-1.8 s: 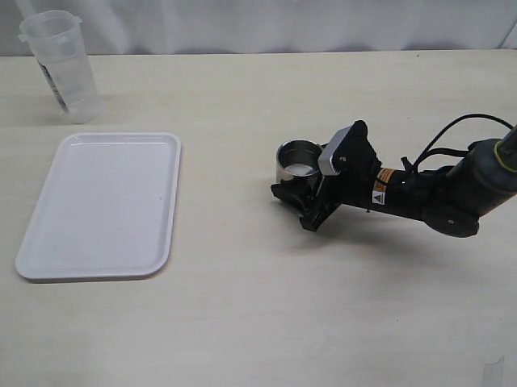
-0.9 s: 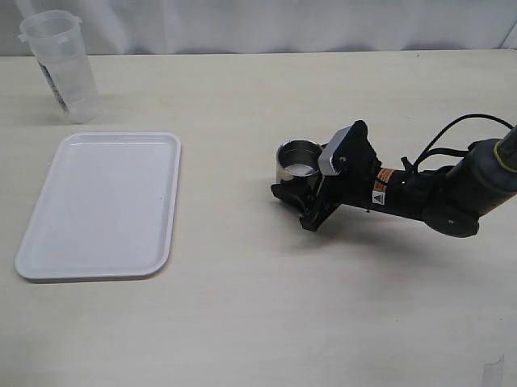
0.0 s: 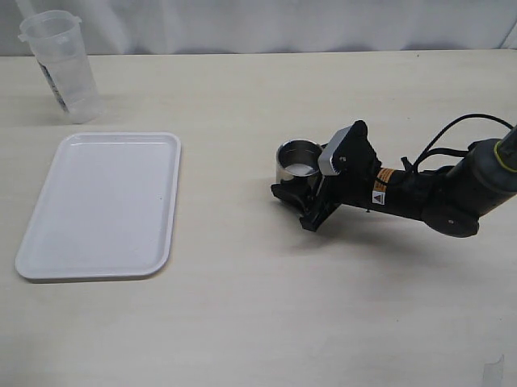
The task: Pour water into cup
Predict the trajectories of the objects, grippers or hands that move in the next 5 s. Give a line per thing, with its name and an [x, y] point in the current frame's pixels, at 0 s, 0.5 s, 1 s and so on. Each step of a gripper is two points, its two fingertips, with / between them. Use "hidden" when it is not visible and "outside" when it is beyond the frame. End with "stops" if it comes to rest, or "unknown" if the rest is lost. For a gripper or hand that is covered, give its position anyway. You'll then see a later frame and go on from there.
stainless steel cup: [298, 171] [298, 171] [298, 171] [298, 171] [298, 171] [298, 170] [297, 167] [292, 157] [270, 142] [210, 139] [180, 147]
robot's right gripper: [270, 187]/[293, 154] [270, 187]/[293, 154] [270, 187]/[293, 154] [270, 187]/[293, 154] [270, 187]/[293, 154] [270, 186]/[294, 154] [269, 184]/[293, 152] [263, 172]/[286, 140] [241, 161]/[264, 130] [171, 160]/[195, 124] [107, 170]/[131, 132]

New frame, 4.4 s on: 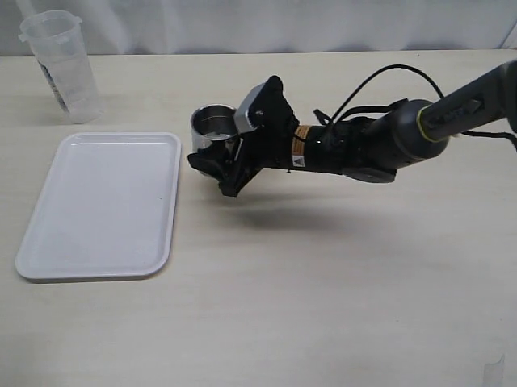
stainless steel cup: [216, 137] [186, 146] [156, 154] [127, 163] [126, 165] stops
robot's right gripper: [185, 160]/[208, 126] [115, 166]/[140, 128] [95, 174]/[119, 138] [99, 183]/[123, 148] [99, 185]/[126, 145] [94, 196]/[125, 144] [76, 155]/[111, 99] [61, 96]/[107, 40] [95, 71]/[119, 49] [110, 63]/[112, 61] [120, 49]/[122, 46]

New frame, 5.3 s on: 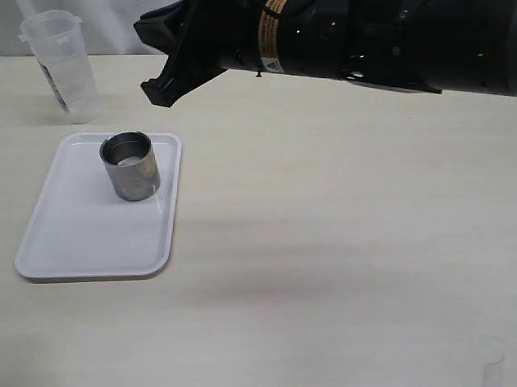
robot's right gripper: [132, 27]/[135, 24] outside outside outside outside outside outside outside outside outside outside

